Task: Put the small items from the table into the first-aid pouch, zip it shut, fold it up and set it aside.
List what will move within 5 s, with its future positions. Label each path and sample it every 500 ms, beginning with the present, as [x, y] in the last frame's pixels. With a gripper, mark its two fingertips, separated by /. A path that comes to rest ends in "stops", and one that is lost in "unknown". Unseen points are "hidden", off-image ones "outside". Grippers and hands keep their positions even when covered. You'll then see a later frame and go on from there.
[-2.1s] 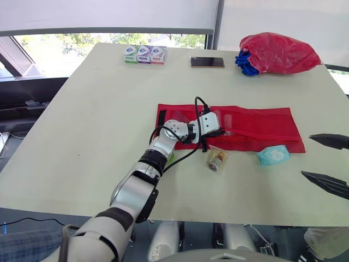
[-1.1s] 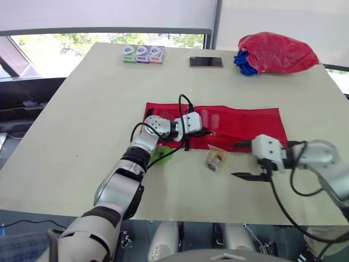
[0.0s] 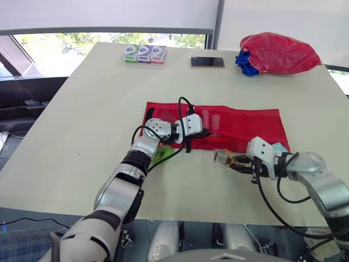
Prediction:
red first-aid pouch: [215, 128] [216, 131] [218, 134] [217, 135] [216, 135] [217, 136] [216, 135] [215, 135] [217, 136] [219, 137] [214, 134]
small bottle in clear plastic bag: [225, 158] [228, 150] [226, 136] [225, 135] [225, 133] [226, 134] [224, 132] [220, 128] hidden hidden hidden
green plush ring zipper pull: [161, 155] [162, 157] [165, 165] [167, 171] [168, 176] [169, 176] [169, 176] [168, 176] [168, 176] [169, 177] [166, 172]
left gripper: [214, 133]/[214, 134] [218, 134]/[218, 135] [219, 139]/[219, 140] [219, 139]/[219, 141] [220, 139]/[220, 141] [221, 139]/[221, 141] [220, 139]/[220, 140] [218, 138]/[218, 140] [219, 139]/[219, 141] [221, 140]/[221, 141] [214, 137]/[214, 139]
right gripper: [230, 158]/[228, 165] [232, 152]/[228, 158] [228, 138]/[226, 141] [230, 136]/[223, 141] [231, 135]/[219, 140] [239, 141]/[227, 149] [232, 139]/[229, 141] [220, 134]/[218, 137] [220, 134]/[217, 136] [226, 134]/[223, 136] [258, 142]/[249, 148]

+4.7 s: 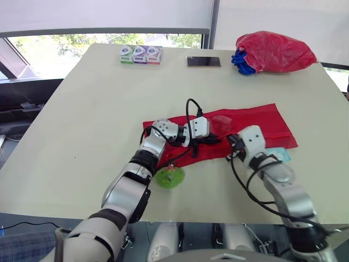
red first-aid pouch: [220, 137] [210, 132] [204, 130] [198, 129] [193, 128] [194, 128] [194, 127] [193, 126] stops
green plush ring zipper pull: [170, 177] [164, 168] [156, 163] [147, 158] [141, 155] stops
left gripper: [221, 140]/[221, 141] [209, 136]/[209, 138] [210, 127]/[211, 137] [212, 117]/[213, 136] [225, 115]/[226, 138] [235, 124]/[236, 138] [238, 130]/[239, 135] [237, 129]/[237, 131] stops
right gripper: [230, 134]/[227, 136] [276, 147]/[264, 156] [292, 148]/[275, 163] [309, 150]/[287, 169] [317, 149]/[291, 170] [317, 149]/[290, 170] [320, 151]/[291, 170] [307, 151]/[279, 164] [283, 152]/[257, 160] [282, 159]/[269, 167] [284, 161]/[279, 162]

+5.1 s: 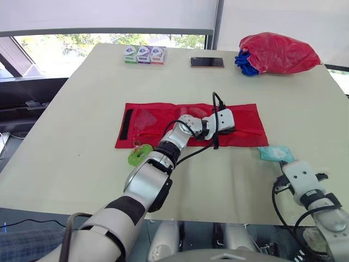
red first-aid pouch: [191, 125] [191, 125] [192, 125] [194, 126] [199, 127] [202, 128] [204, 129] [206, 131] stops
light blue wipes packet: [276, 154] [276, 154] [276, 156] [277, 159] [268, 148] [260, 144] [256, 135] [257, 134] [258, 139] [258, 140] [263, 134]
left gripper: [237, 129]/[237, 130] [237, 129]/[237, 131] [239, 130]/[239, 131] [241, 130]/[241, 132] [247, 131]/[247, 133] [252, 132]/[252, 134] [255, 135]/[255, 137] [256, 138]/[256, 139] stops
right gripper: [285, 162]/[280, 161] [284, 148]/[273, 162] [284, 148]/[274, 164] [285, 156]/[281, 165] [276, 150]/[272, 155] [266, 145]/[262, 149] [260, 136]/[257, 140] [262, 135]/[252, 141] [262, 144]/[255, 148] [253, 152]/[249, 155] [259, 141]/[256, 143]

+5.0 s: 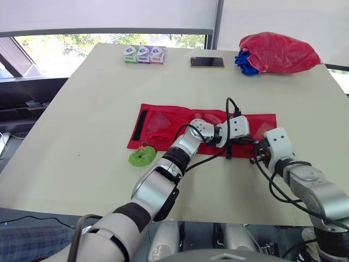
red first-aid pouch: [206, 132] [209, 134] [214, 137] [213, 137] [220, 138] [244, 143] [266, 147] stops
green plush ring zipper pull: [142, 156] [144, 156] [144, 158] [143, 158] [147, 160] [165, 163] [183, 164] [184, 164] [184, 164] [185, 165] [187, 164]
left gripper: [255, 139]/[255, 141] [257, 143]/[257, 145] [265, 129]/[267, 147] [227, 125]/[227, 150] [188, 123]/[184, 149] [187, 126]/[183, 153] [187, 125]/[185, 149] [193, 129]/[191, 142] [197, 133]/[196, 137] [199, 137]/[198, 139] [200, 137]/[200, 139]
right gripper: [259, 141]/[256, 143] [262, 148]/[259, 151] [290, 158]/[285, 159] [296, 158]/[273, 159] [299, 162]/[285, 163] [319, 167]/[317, 169] [329, 168]/[322, 174] [309, 155]/[296, 171] [293, 144]/[273, 168] [286, 142]/[266, 167] [268, 143]/[250, 168]

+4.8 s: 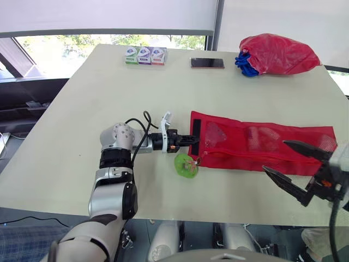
red first-aid pouch: [266, 146] [267, 145] [269, 144] [266, 142] [258, 139] [250, 137] [241, 134] [229, 132] [218, 130] [208, 128] [204, 128]
green plush ring zipper pull: [186, 165] [188, 162] [191, 158] [201, 153] [222, 146] [243, 139] [266, 136] [292, 139] [319, 142] [303, 143] [297, 144]
left gripper: [200, 139]/[199, 141] [201, 134]/[201, 137] [203, 130]/[203, 132] [201, 128]/[201, 130] [193, 129]/[192, 131] [184, 129]/[184, 132] [175, 130]/[174, 132] [163, 129]/[163, 131] [152, 129]/[152, 131] [144, 131]/[144, 133] [130, 126]/[138, 130]
right gripper: [282, 141]/[262, 166] [247, 145]/[233, 170] [212, 150]/[203, 174] [200, 150]/[195, 171] [222, 144]/[218, 157] [243, 138]/[240, 144] [267, 135]/[264, 137] [294, 138]/[291, 140] [321, 141]/[318, 143] [323, 144]/[321, 149] [301, 152]/[285, 151]

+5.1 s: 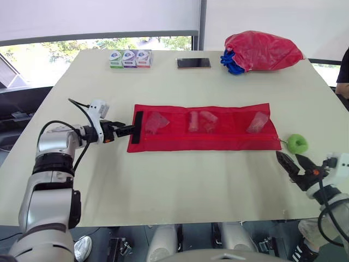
red first-aid pouch: [204, 128] [204, 128] [204, 127] [204, 126] [202, 126] [202, 125] [201, 125] [210, 129] [240, 139] [218, 140] [204, 141]
green plush ring zipper pull: [297, 144] [297, 144] [298, 145] [297, 143] [294, 141] [291, 139] [288, 137] [284, 129] [316, 127] [260, 132] [217, 138]
left gripper: [127, 124]/[137, 129] [154, 121]/[159, 137] [182, 118]/[180, 144] [195, 117]/[190, 147] [197, 116]/[192, 147] [198, 116]/[193, 147] [199, 116]/[195, 147] [195, 111]/[194, 139] [193, 107]/[194, 134] [188, 105]/[191, 132] [185, 105]/[189, 131]
right gripper: [295, 154]/[276, 151] [284, 146]/[272, 146] [272, 137]/[268, 141] [271, 132]/[269, 136] [275, 128]/[272, 132] [269, 126]/[267, 130] [263, 124]/[261, 128] [273, 137]/[271, 140] [303, 139]/[301, 141] [257, 146]/[255, 148] [221, 148]/[218, 157]

